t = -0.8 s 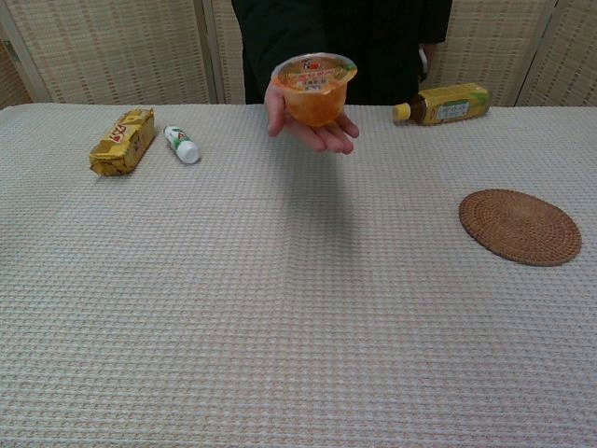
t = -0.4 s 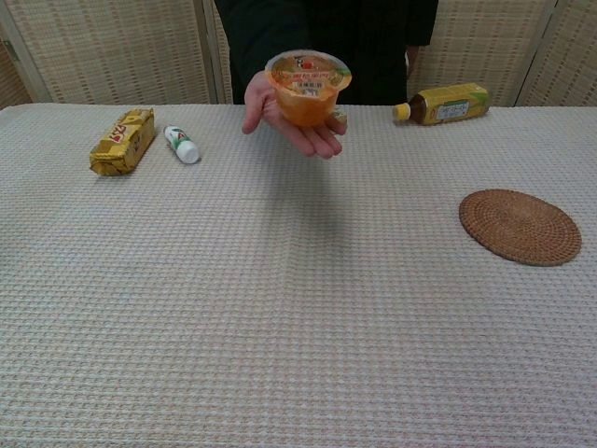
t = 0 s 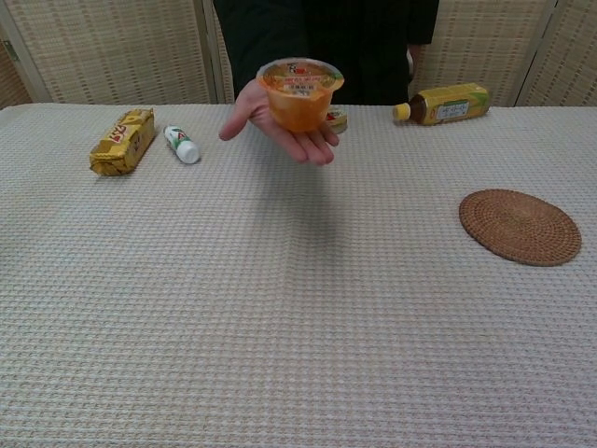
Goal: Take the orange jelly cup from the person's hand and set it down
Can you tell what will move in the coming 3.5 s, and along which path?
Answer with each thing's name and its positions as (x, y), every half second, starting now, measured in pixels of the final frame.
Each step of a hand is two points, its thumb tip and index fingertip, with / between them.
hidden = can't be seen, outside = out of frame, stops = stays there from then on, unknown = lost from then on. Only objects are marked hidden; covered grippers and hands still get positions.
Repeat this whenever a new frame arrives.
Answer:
orange jelly cup: (300, 93) (315, 122) (309, 122) (308, 111) (377, 102) (422, 149) (418, 203) (413, 214)
person's outstretched hand: (224, 136)/(301, 160) (243, 165)/(321, 187) (233, 167)/(312, 191) (227, 166)/(311, 191) (225, 165)/(307, 192) (222, 166)/(300, 193) stops
five-fingered robot hand: outside (500, 138)/(441, 15) (368, 157)/(317, 59) (312, 140)/(272, 73) (376, 124)/(342, 70) (421, 171)/(385, 114) (449, 204)/(406, 140) (491, 185)/(439, 114)

